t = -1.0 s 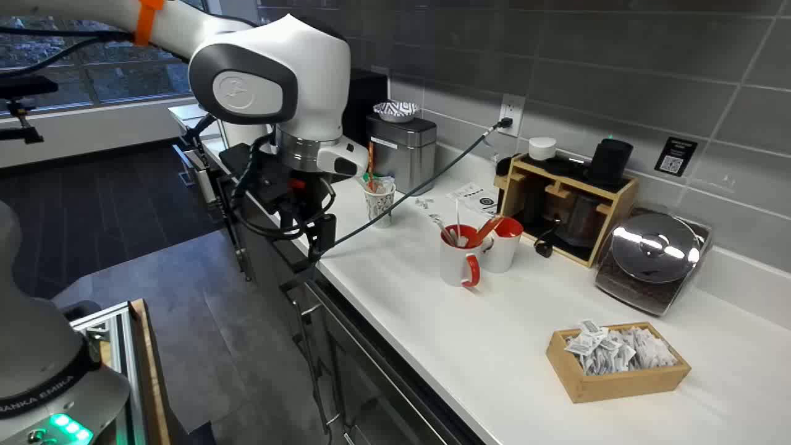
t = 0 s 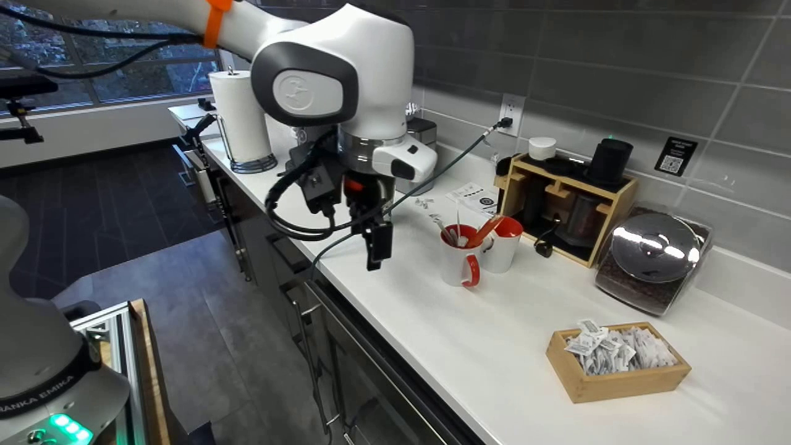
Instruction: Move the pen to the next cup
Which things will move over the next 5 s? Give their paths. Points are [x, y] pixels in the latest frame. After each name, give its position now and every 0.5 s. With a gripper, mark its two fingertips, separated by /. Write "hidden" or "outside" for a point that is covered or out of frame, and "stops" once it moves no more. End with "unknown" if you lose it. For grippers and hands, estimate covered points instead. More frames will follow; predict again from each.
gripper: [373, 268]/[357, 236] [428, 208]/[419, 180] [421, 204]/[416, 177] [411, 212]/[422, 193] [420, 238]/[435, 220] [428, 244]/[446, 225] [431, 241]/[450, 223] [437, 239]/[450, 226] [445, 238]/[457, 227] [450, 242]/[458, 234] [452, 244]/[460, 236]

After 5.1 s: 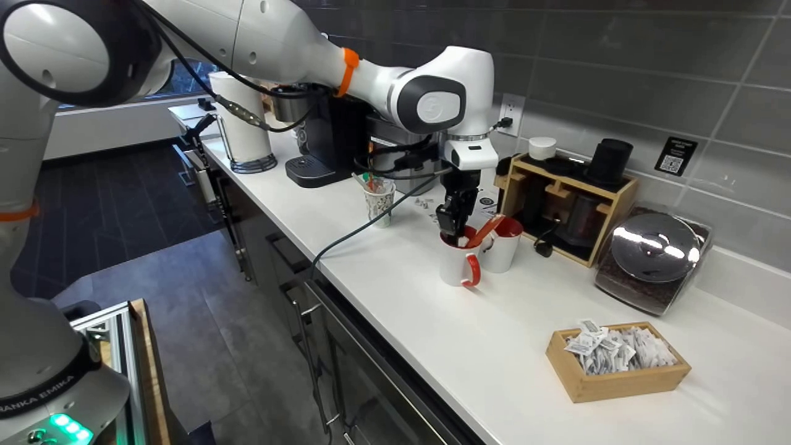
dark pen: [454, 248] [462, 224] [471, 199] [460, 152] [432, 118] [409, 116] [387, 124] [378, 142] [370, 153] [364, 166] [368, 175]
gripper: [453, 244]/[459, 237] [459, 239]/[461, 237] [469, 202]/[471, 199] [459, 135]/[459, 131] [420, 105]/[418, 102] [414, 108]/[412, 105] [386, 113]/[383, 110] [377, 136]/[374, 134] [374, 142]/[370, 141] [364, 159]/[361, 157] [371, 167]/[368, 166]

